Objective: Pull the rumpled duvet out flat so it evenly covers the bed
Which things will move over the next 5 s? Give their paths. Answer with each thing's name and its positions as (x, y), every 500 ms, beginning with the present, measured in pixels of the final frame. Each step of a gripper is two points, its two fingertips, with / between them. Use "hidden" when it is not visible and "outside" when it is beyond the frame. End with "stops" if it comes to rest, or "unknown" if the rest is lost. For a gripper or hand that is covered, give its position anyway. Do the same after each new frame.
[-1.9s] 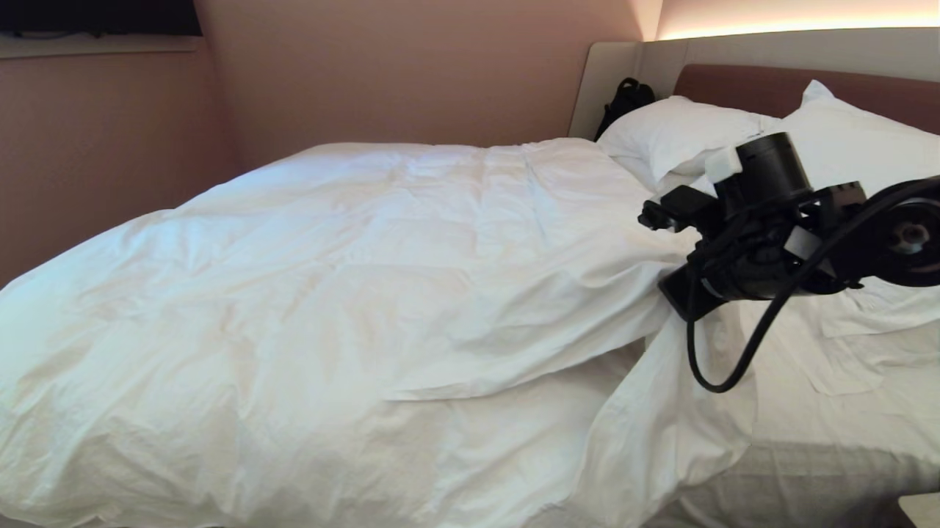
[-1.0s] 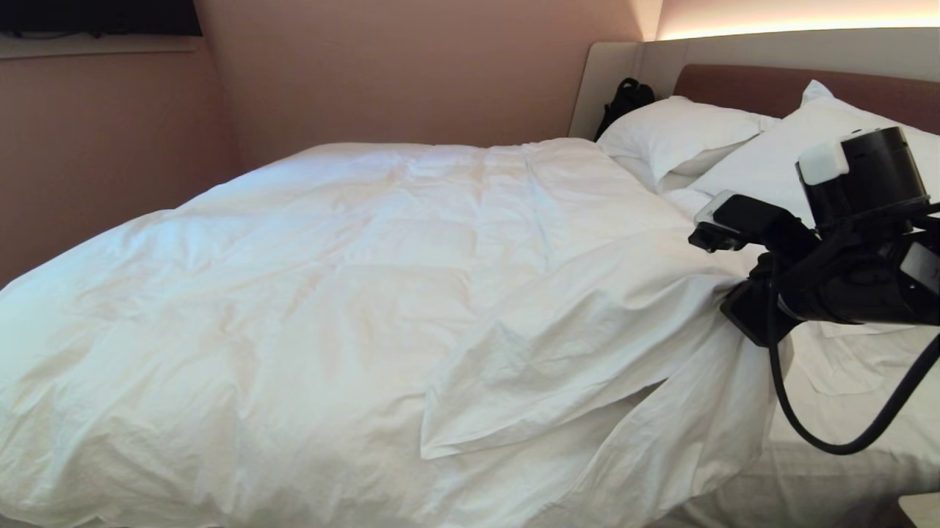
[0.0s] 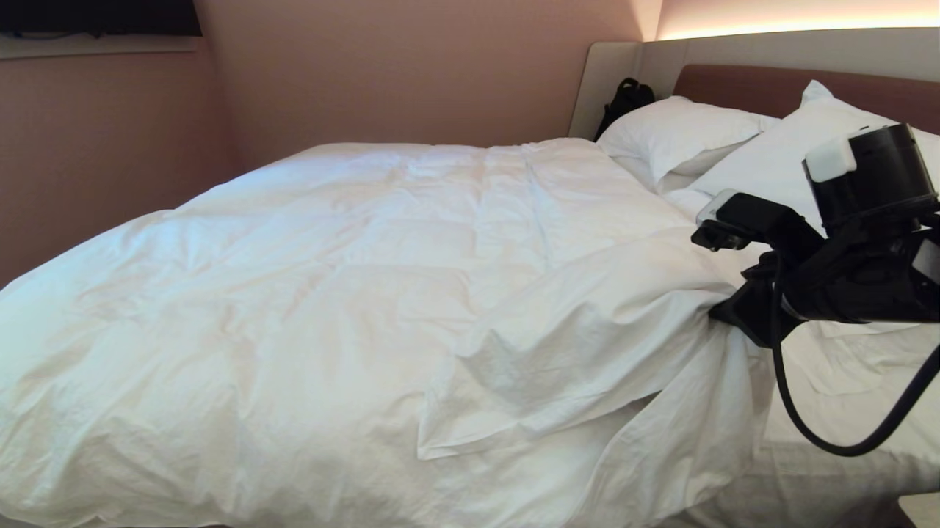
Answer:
robot's right gripper: (706, 307)/(738, 275) (670, 318)/(711, 267) (628, 309)/(667, 260) (604, 237)/(645, 215) (626, 210)/(628, 210) (632, 209)/(632, 208) (649, 255)/(650, 255) (658, 276)/(658, 276) (676, 283)/(676, 283) (667, 309)/(667, 309) (680, 300)/(681, 300)

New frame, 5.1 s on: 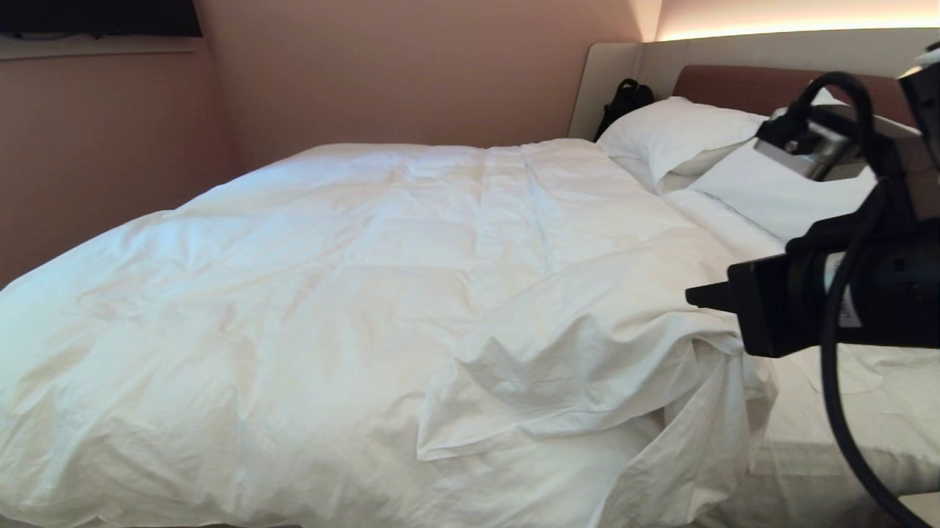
robot's right gripper: (688, 296)/(688, 296) (722, 292)/(722, 292) (728, 303)/(728, 303) (733, 356)/(733, 355) (758, 489)/(758, 489) (722, 422)/(723, 422) (705, 389)/(705, 389) (694, 414)/(704, 405) (669, 462)/(711, 411) (655, 459)/(708, 391) (652, 425)/(713, 359)

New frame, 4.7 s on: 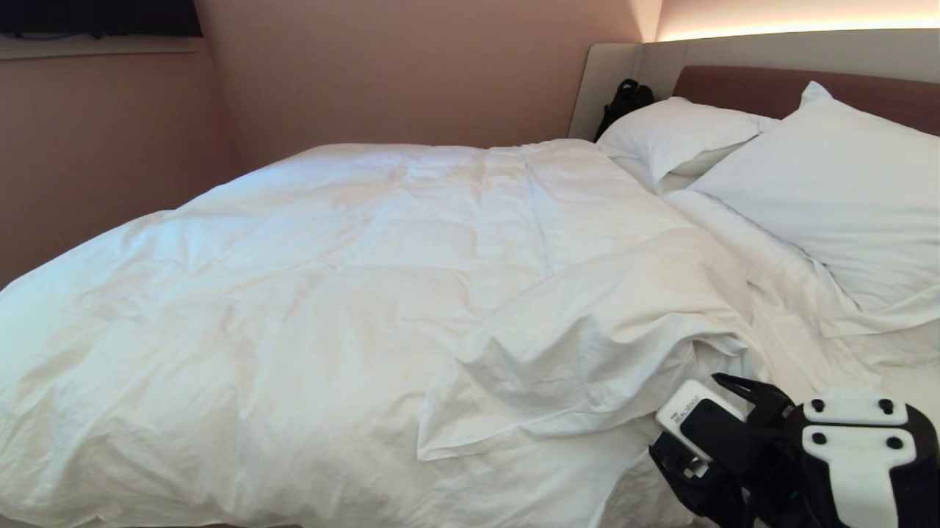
white duvet: (402, 351) (402, 351) (404, 351) (407, 351) (408, 351) (408, 351) (409, 351) (409, 352) (411, 352) (418, 351) (427, 351)
robot's right gripper: (652, 448)/(710, 378) (656, 406)/(721, 345) (676, 391)/(752, 334) (693, 384)/(787, 321) (715, 372)/(811, 315) (701, 368)/(786, 315) (693, 369)/(772, 320) (706, 382)/(784, 329) (722, 390)/(798, 333) (769, 351)/(860, 303) (832, 329)/outside

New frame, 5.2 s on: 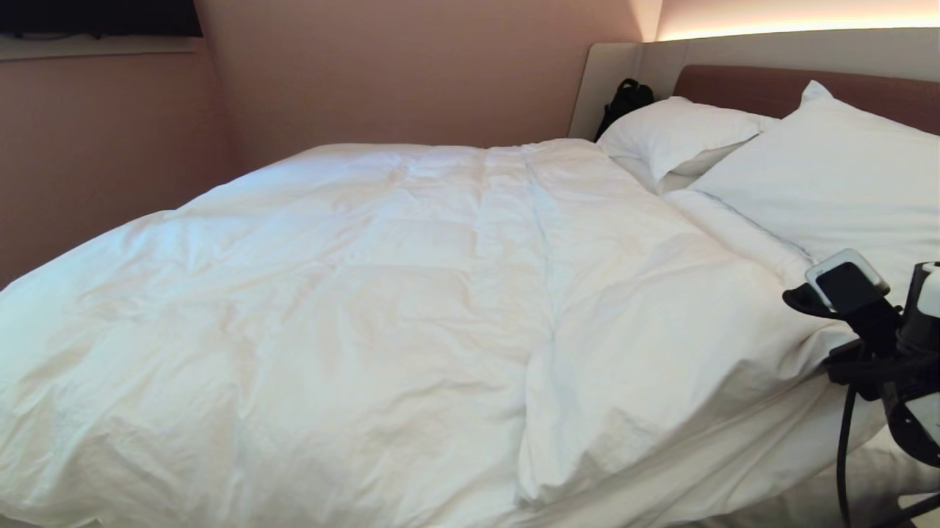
robot's right gripper: (840, 341)/outside (811, 372)/(903, 325) (842, 377)/(863, 368) (874, 425)/(875, 424) outside (927, 526)/(929, 526) outside (856, 493)/(939, 470) (881, 368)/outside (820, 462)/(893, 441) (828, 478)/(882, 478)

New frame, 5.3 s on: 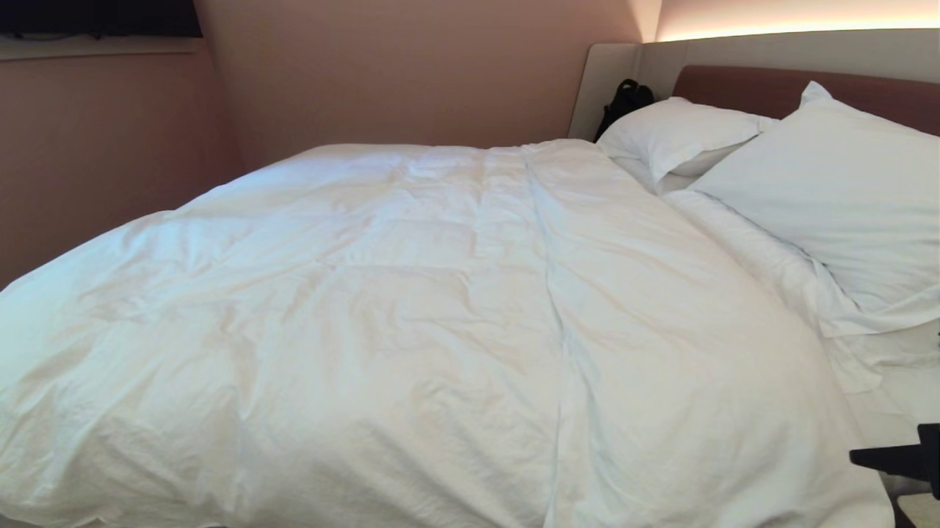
robot's right gripper: (852, 458)/(879, 461) (884, 457)/(885, 457) (914, 523)/(914, 524) outside outside outside outside outside outside outside outside

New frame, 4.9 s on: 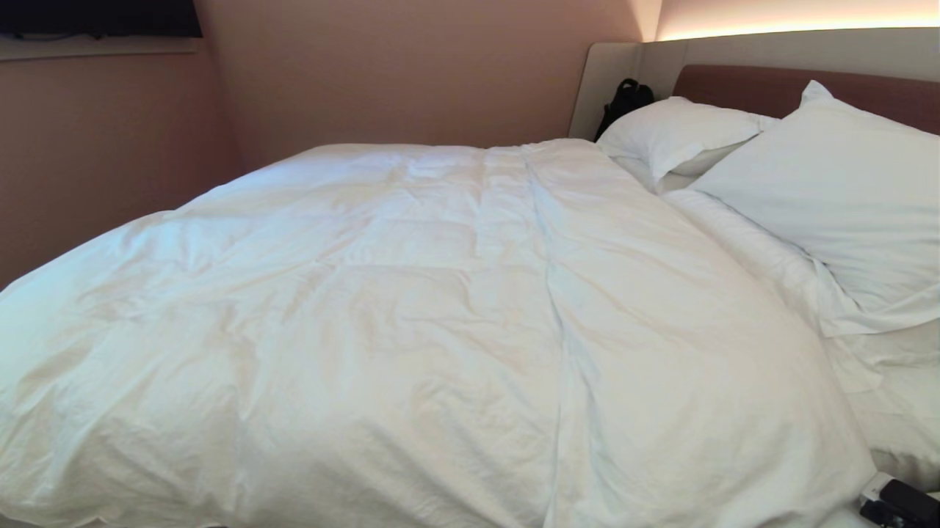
white duvet: (435, 358) (435, 358) (435, 358) (434, 357) (432, 357) (428, 355) (422, 353) (413, 349) (404, 342) stops
robot's right gripper: outside outside/(891, 522) outside/(882, 508) outside/(862, 492) (774, 499)/(824, 456) (750, 457)/(805, 427) (728, 421)/(785, 399) (713, 369)/(775, 356) (716, 305)/(781, 301) (716, 315)/(782, 317) (705, 359)/(768, 361)

